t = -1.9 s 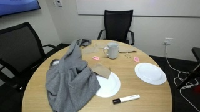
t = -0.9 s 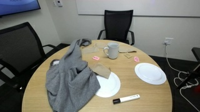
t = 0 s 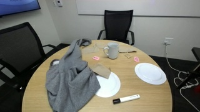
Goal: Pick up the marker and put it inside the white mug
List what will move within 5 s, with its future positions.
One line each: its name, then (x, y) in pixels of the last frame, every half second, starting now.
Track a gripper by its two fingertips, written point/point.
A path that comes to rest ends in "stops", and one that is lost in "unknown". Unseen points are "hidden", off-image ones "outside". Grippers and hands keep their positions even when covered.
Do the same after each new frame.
gripper: outside outside outside (159, 17)/(184, 24) (153, 40)/(177, 54) (150, 57)/(172, 75) (149, 68)/(163, 88) (150, 75)/(162, 95) (147, 75)/(158, 94) (135, 80)/(144, 99) (129, 83)/(136, 102)

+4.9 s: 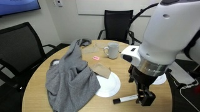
white marker with black cap: (126, 99) (126, 99) (126, 99) (126, 99) (126, 98) (128, 94) (127, 83) (125, 68) (125, 52) (126, 38) (126, 30)
gripper: (130, 82)/(138, 101) (126, 86)/(133, 104) (123, 88)/(131, 104) (122, 93)/(129, 106) (123, 97)/(124, 101) (125, 95)/(126, 98) (124, 82)/(125, 85) (121, 68)/(121, 71) (122, 52)/(121, 54) (123, 37)/(122, 39) (122, 31)/(121, 33)

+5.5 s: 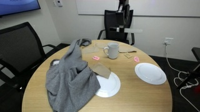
white marker with black cap: (126, 30) (122, 28) (118, 27) (115, 25) (116, 24) hidden hidden hidden hidden hidden hidden
gripper: (122, 31)/(121, 33) (120, 25)/(118, 26) (115, 24)/(112, 26) (113, 22)/(110, 23) (117, 20)/(113, 21) (121, 22)/(118, 22) (120, 26)/(117, 26) (118, 28)/(115, 28) (117, 32)/(115, 33) (117, 36)/(114, 36) (120, 37)/(113, 37)

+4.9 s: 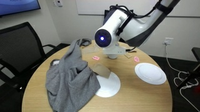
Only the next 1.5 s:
gripper: (119, 37)/(114, 37) (122, 33)/(111, 33) (120, 17)/(108, 16) (120, 2)/(107, 1)

